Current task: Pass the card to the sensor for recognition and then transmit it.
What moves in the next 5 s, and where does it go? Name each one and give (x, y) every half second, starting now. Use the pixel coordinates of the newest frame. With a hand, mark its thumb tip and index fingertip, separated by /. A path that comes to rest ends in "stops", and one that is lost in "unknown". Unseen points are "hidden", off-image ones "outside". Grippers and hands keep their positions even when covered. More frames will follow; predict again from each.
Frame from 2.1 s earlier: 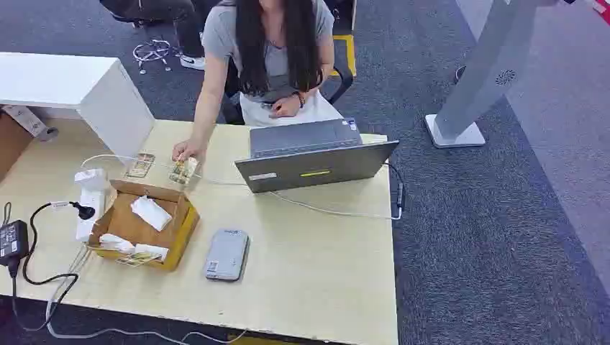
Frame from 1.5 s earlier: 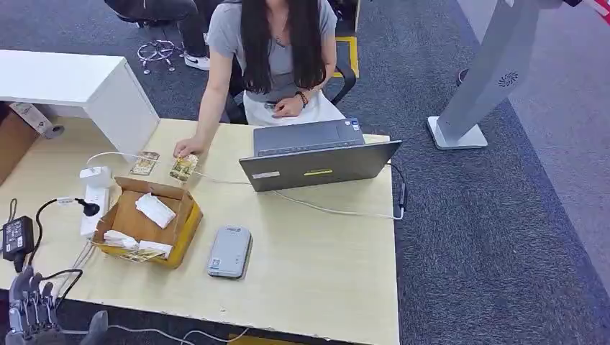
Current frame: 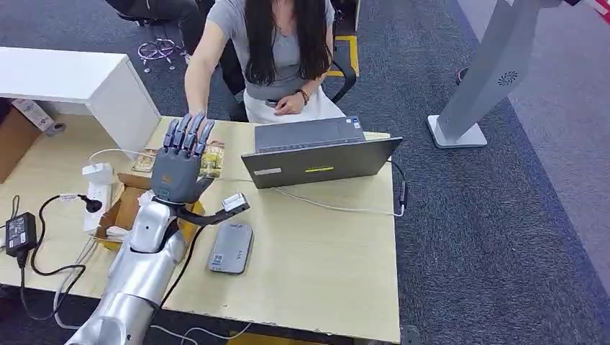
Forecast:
yellow illustrated card: (212, 159) (211, 160) (210, 160) (226, 184) (238, 244) hidden hidden hidden hidden hidden hidden
black smartphone: (276, 103) (277, 102) (277, 101) (245, 95) (207, 110) (166, 125) (163, 130) (163, 130) (163, 130) (163, 130) hidden
robot hand: (211, 178)/(211, 121) (212, 168)/(212, 135) (213, 158)/(213, 150) (231, 183)/(233, 175) (243, 247)/(246, 239) (235, 260)/(238, 254) (220, 253)/(223, 246) (213, 241)/(215, 234) (215, 234)/(218, 228) (214, 198)/(217, 191) (205, 122)/(207, 113)
human hand on the left: (206, 140)/(197, 141) (206, 140)/(196, 142) (206, 140)/(195, 144) (233, 98)/(231, 114) (218, 104)/(195, 116) (182, 124)/(153, 122) (188, 130)/(168, 129) (215, 142)/(207, 146) (208, 144)/(202, 147) (207, 133)/(208, 140) (206, 106)/(227, 119)
human hand on the right: (277, 106)/(275, 112) (276, 104)/(274, 111) (275, 102)/(274, 109) (252, 93)/(248, 101) (248, 94)/(243, 107) (289, 102)/(282, 106) (295, 105)/(289, 108) (309, 112)/(308, 117) stops

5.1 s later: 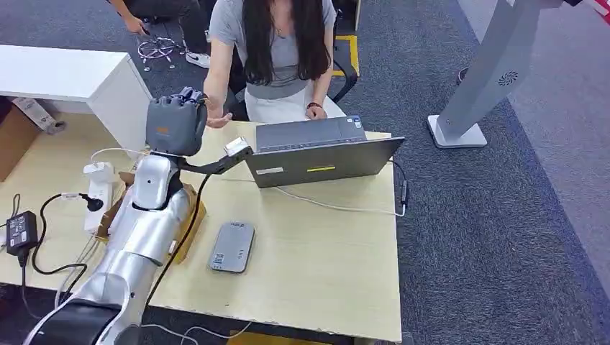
robot hand: (203, 107)/(205, 97) (205, 105)/(207, 96) (215, 118)/(215, 90) (225, 132)/(225, 86) (233, 141)/(232, 86) (218, 246)/(214, 213) (210, 274)/(209, 239) (186, 289)/(189, 245) (168, 296)/(173, 244) (176, 271)/(174, 221) (179, 266)/(176, 216)
human hand on the left: (206, 101)/(231, 115) (204, 100)/(208, 116) (208, 100)/(208, 115) (211, 72)/(203, 82) (211, 27)/(192, 30) (213, 25)/(194, 28) (248, 37)/(255, 49) (249, 40)/(257, 51) (251, 42)/(258, 52) (253, 43)/(259, 53) (257, 42)/(265, 51)
human hand on the right: (307, 113)/(311, 119) (307, 113)/(311, 119) (307, 113)/(311, 119) (307, 113)/(311, 119) (307, 112)/(311, 118) (305, 112)/(310, 117) (269, 39)/(261, 51) (268, 46)/(261, 54) (267, 51)/(261, 56) (267, 50)/(261, 57) (269, 48)/(266, 52)

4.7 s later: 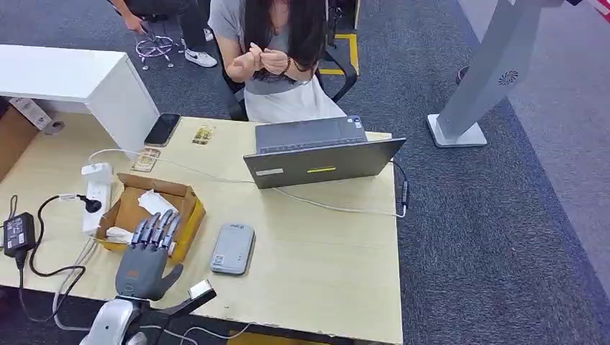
robot hand: (180, 266)/(177, 216) (178, 267)/(175, 216) (167, 274)/(160, 224) (155, 272)/(143, 223) (147, 269)/(134, 221) (143, 265)/(130, 217) (140, 262)/(128, 217) (141, 260)/(134, 229) (141, 259)/(140, 241) (141, 259)/(144, 248) (140, 259)/(144, 250)
human hand on the left: (252, 44)/(259, 53) (261, 40)/(269, 50) (307, 74)/(319, 79) (302, 95)/(308, 103) (300, 102)/(302, 111) (300, 99)/(300, 108) stops
human hand on the right: (266, 52)/(261, 56) (271, 45)/(269, 50) (315, 49)/(305, 61) (322, 78)/(317, 89) (319, 94)/(315, 104) (308, 102)/(304, 111) (299, 109)/(295, 116) stops

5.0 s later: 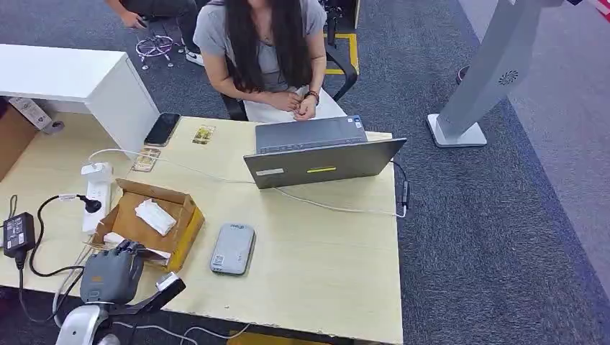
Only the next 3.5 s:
thin pale tie: (147, 254) (165, 210) (183, 168) (193, 136) (191, 115) (189, 94) (196, 98) (207, 119)
robot hand: (140, 259)/(144, 250) (159, 213)/(164, 205) (177, 170)/(182, 162) (187, 137)/(190, 129) (184, 116)/(187, 107) (181, 95)/(184, 86) (186, 97)/(185, 69) (195, 114)/(188, 56)
human hand on the left: (300, 97)/(299, 106) (279, 100)/(280, 107) (238, 117)/(250, 122) (193, 131)/(219, 137) (189, 112)/(209, 119) (185, 92)/(198, 101) (192, 95)/(196, 103) (205, 114)/(198, 117)

